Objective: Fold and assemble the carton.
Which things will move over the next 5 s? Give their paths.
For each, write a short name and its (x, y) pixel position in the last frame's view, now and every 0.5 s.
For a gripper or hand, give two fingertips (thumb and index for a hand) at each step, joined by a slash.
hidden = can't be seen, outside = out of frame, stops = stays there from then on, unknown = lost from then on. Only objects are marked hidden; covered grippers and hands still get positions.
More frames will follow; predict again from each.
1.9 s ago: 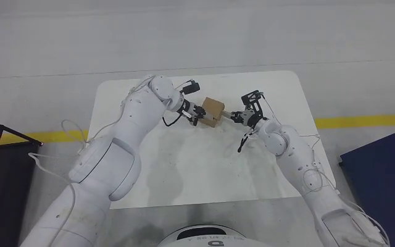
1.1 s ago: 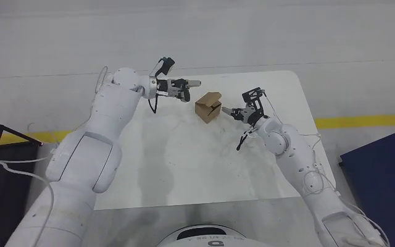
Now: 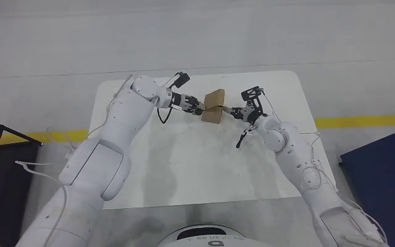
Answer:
brown cardboard carton: (213, 107) (214, 107) (212, 109) (212, 111) (213, 112) (211, 112) (210, 113) (210, 113) stops
robot's left gripper: (203, 110)/(207, 107) (199, 98)/(206, 95) (201, 103)/(210, 100) (198, 110)/(209, 109) (198, 111)/(209, 110) (199, 111)/(209, 110) (201, 111)/(211, 110) (192, 107)/(213, 104) (194, 98)/(212, 91) (196, 101)/(213, 94) (198, 102)/(215, 96)
robot's right gripper: (221, 109)/(245, 99) (231, 105)/(255, 98) (218, 124)/(239, 110) (231, 112)/(254, 102) (223, 111)/(246, 101) (222, 109)/(245, 100) (218, 115)/(240, 103) (221, 111)/(245, 100) (223, 105)/(247, 94) (218, 107)/(242, 95) (215, 110)/(238, 98)

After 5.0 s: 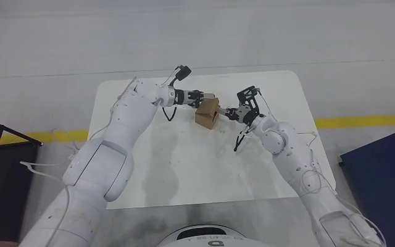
robot's left gripper: (198, 102)/(215, 96) (197, 106)/(215, 102) (195, 108)/(216, 106) (195, 109)/(217, 107) (195, 111)/(217, 110) (194, 112)/(216, 112) (194, 113)/(216, 113) (196, 109)/(217, 107) (196, 110)/(217, 108) (196, 111)/(218, 110) (196, 113)/(217, 113)
robot's right gripper: (215, 110)/(238, 98) (214, 112)/(236, 99) (212, 114)/(234, 100) (211, 115)/(233, 101) (210, 116)/(232, 102) (210, 121)/(231, 106) (211, 125)/(231, 109) (213, 114)/(236, 101) (211, 116)/(234, 102) stops

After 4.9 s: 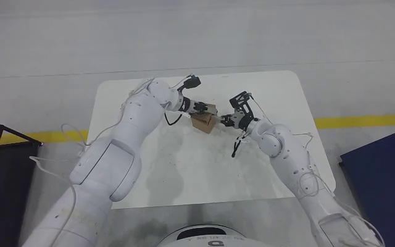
robot's left gripper: (196, 112)/(217, 112) (195, 113)/(217, 113) (196, 113)/(217, 113) (197, 107)/(218, 104) (200, 95)/(213, 84) (199, 99)/(203, 89) (196, 112)/(200, 106) (195, 108)/(200, 105) (203, 110)/(209, 107) (203, 107)/(210, 104) (207, 107)/(213, 104)
robot's right gripper: (210, 118)/(233, 104) (216, 120)/(239, 105) (217, 120)/(239, 105) (221, 112)/(243, 100) (224, 108)/(246, 97) (229, 109)/(246, 97) (221, 114)/(241, 99) (218, 115)/(240, 99) (216, 115)/(237, 99) (217, 113)/(234, 97) (212, 123)/(226, 106)

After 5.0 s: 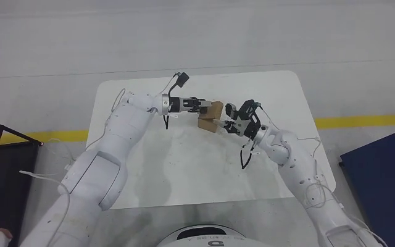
robot's left gripper: (207, 107)/(213, 104) (211, 108)/(217, 105) (205, 101)/(211, 97) (201, 98)/(207, 94) (211, 103)/(218, 100) (212, 104)/(220, 101) (213, 105)/(221, 101) (213, 106)/(222, 102) (214, 104)/(223, 101) (216, 104)/(225, 101) (217, 105)/(227, 102)
robot's right gripper: (212, 123)/(226, 106) (206, 124)/(216, 110) (216, 110)/(217, 110) (220, 107)/(221, 106) (229, 108)/(249, 99) (225, 106)/(245, 98) (221, 109)/(240, 99) (220, 113)/(241, 99) (230, 107)/(251, 95) (225, 112)/(245, 98) (222, 115)/(241, 102)

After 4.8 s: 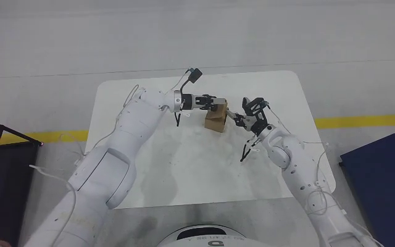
brown cardboard carton: (216, 116) (216, 120) (216, 121) (216, 121) (216, 121) (215, 119) (215, 119) (217, 119) (215, 123) (212, 126) (207, 129)
robot's left gripper: (217, 104)/(226, 101) (218, 108)/(228, 105) (219, 109)/(230, 107) (219, 111)/(230, 108) (219, 111)/(230, 109) (217, 105)/(228, 102) (197, 101)/(206, 96) (202, 122)/(208, 117) (199, 116)/(207, 109) (190, 118)/(194, 112) (192, 121)/(197, 117)
robot's right gripper: (224, 113)/(243, 100) (222, 117)/(240, 103) (222, 120)/(239, 106) (226, 120)/(252, 102) (226, 115)/(250, 99) (228, 112)/(251, 97) (238, 104)/(239, 104) (229, 108)/(229, 108) (227, 122)/(227, 121) (224, 126)/(224, 125) (229, 123)/(229, 123)

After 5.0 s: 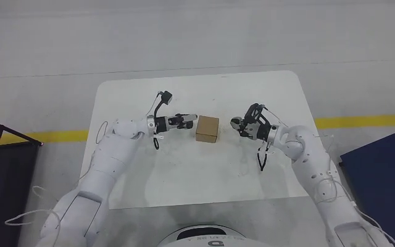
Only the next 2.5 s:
robot's left gripper: (192, 121)/(197, 117) (196, 122)/(201, 116) (197, 123)/(201, 117) (188, 121)/(191, 116) (183, 120)/(186, 116) (183, 120)/(186, 116)
robot's right gripper: (229, 123)/(229, 123) (232, 124)/(232, 123) (229, 125)/(229, 125) (220, 131)/(220, 131) (244, 107)/(251, 101) (238, 116)/(262, 97)

